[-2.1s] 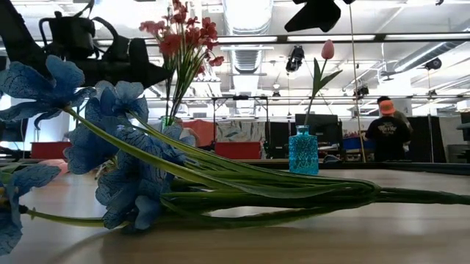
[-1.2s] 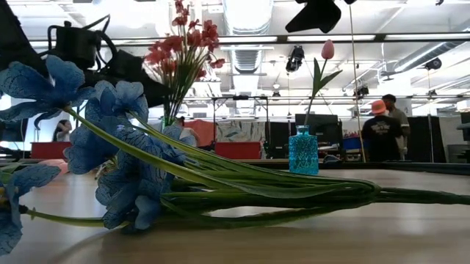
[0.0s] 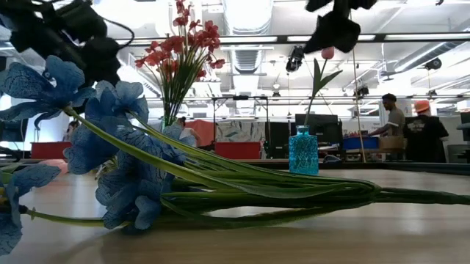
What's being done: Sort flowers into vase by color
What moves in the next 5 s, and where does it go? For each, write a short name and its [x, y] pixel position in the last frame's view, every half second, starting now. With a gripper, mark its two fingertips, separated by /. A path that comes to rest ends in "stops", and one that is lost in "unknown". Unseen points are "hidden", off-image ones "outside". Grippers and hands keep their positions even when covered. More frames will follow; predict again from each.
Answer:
robot's left gripper: [117, 120]/[128, 101] [118, 88]/[119, 57] [78, 72]/[63, 23] [9, 156]/[13, 116] outside outside outside outside outside outside outside
robot's right gripper: [307, 11]/[304, 51] outside/[368, 62] outside outside/[431, 53] [424, 26]/[378, 61] [367, 54]/[338, 74] [363, 58]/[336, 81] [409, 36]/[375, 67] outside outside outside

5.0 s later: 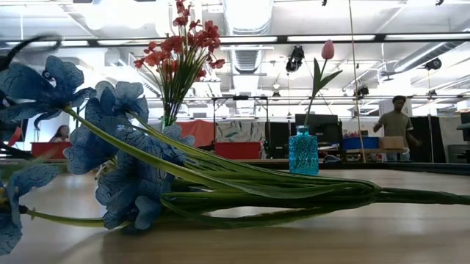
pink tulip: [13, 164] [21, 53] [125, 35] [167, 40] [182, 28] hidden hidden hidden [295, 54] [296, 62] [297, 69]
robot's left gripper: outside [107, 2]/[107, 1] outside outside outside outside [162, 35]/[157, 11] [166, 41]/[166, 22] [166, 41]/[166, 22] [167, 41]/[167, 23] [165, 44]/[165, 26]
robot's right gripper: outside outside outside outside outside outside outside [288, 24]/[288, 24] [284, 27]/[285, 27] [286, 37]/[287, 37] [285, 36]/[288, 37]

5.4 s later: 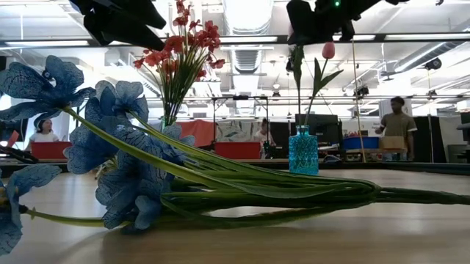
pink tulip: [297, 75] [297, 75] [297, 76] [297, 76] [297, 76] [295, 76] [278, 81] stops
robot's left gripper: [163, 46]/[165, 27] [162, 48]/[164, 29] [150, 63]/[157, 45] [107, 98]/[119, 90] [107, 97]/[118, 90] [108, 97]/[118, 90] [101, 101]/[107, 96] [61, 107]/[60, 101] [80, 97]/[82, 90] [98, 86]/[100, 75] [117, 68]/[114, 53]
robot's right gripper: [288, 43]/[296, 44] [288, 50]/[304, 52] [301, 44]/[319, 51] [318, 52]/[335, 70] [369, 38]/[389, 76] outside outside outside outside outside outside

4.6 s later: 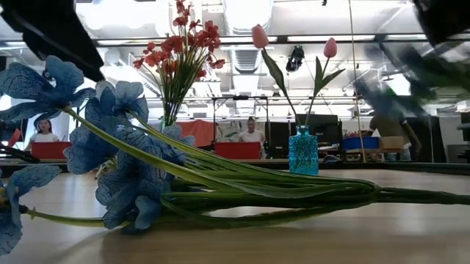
red flower bunch: [180, 56] [180, 56] [180, 56] [180, 56] [180, 56] [179, 59] [178, 61] [176, 64] [175, 66] [173, 68] [172, 70]
blue flower bunch: [422, 82] hidden [188, 12] [159, 21] [173, 23] [177, 31] [177, 35] [176, 38] [176, 40] stops
robot's left gripper: [103, 80]/[102, 67] [119, 66]/[117, 51] outside [100, 19]/[100, 3] [92, 59]/[93, 45] stops
robot's right gripper: outside outside outside outside [172, 12]/[173, 13] [171, 33]/[171, 33] [173, 39]/[174, 39] [172, 44]/[173, 44] [171, 47]/[176, 48] [164, 48]/[176, 53] [164, 49]/[182, 59]

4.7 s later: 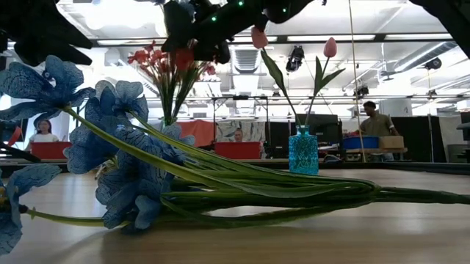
red flower bunch: [173, 70] [172, 70] [173, 69] [174, 68] [176, 67] [177, 66] [178, 66] [179, 65] [178, 61] [177, 57] [177, 55]
blue flower bunch: [175, 44] [175, 43] [174, 43] [171, 44] [170, 45] [169, 45] [169, 45] [167, 45] [163, 45] [160, 48] [158, 51]
robot's left gripper: [91, 61]/[92, 47] [96, 55]/[98, 40] [107, 48]/[108, 36] [130, 44]/[137, 32] [161, 59]/[170, 60] [159, 52]/[172, 54] [179, 59]/[188, 61] [178, 64]/[179, 64] [171, 69]/[171, 69] [170, 73]/[171, 73] [170, 85]/[170, 85]
robot's right gripper: [165, 49]/[180, 57] [162, 40]/[182, 52] [169, 44]/[193, 60] [164, 30]/[188, 48] [167, 22]/[191, 41] [166, 16]/[191, 35] [164, 12]/[189, 33] outside/[198, 1] outside stops

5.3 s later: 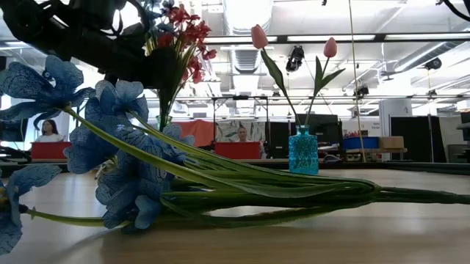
robot's left gripper: [169, 86]/[171, 86] [167, 87]/[173, 85] [162, 85]/[174, 83] [153, 77]/[164, 75] [143, 79]/[153, 76] [121, 88]/[130, 87] [100, 98]/[112, 92] [76, 135]/[96, 129] [84, 160]/[104, 157] [86, 177]/[105, 178] [94, 178]/[103, 178]
robot's right gripper: outside outside outside outside outside outside/[241, 4] [259, 8]/[268, 28] outside/[301, 19] outside/[299, 9] outside outside/[366, 20]

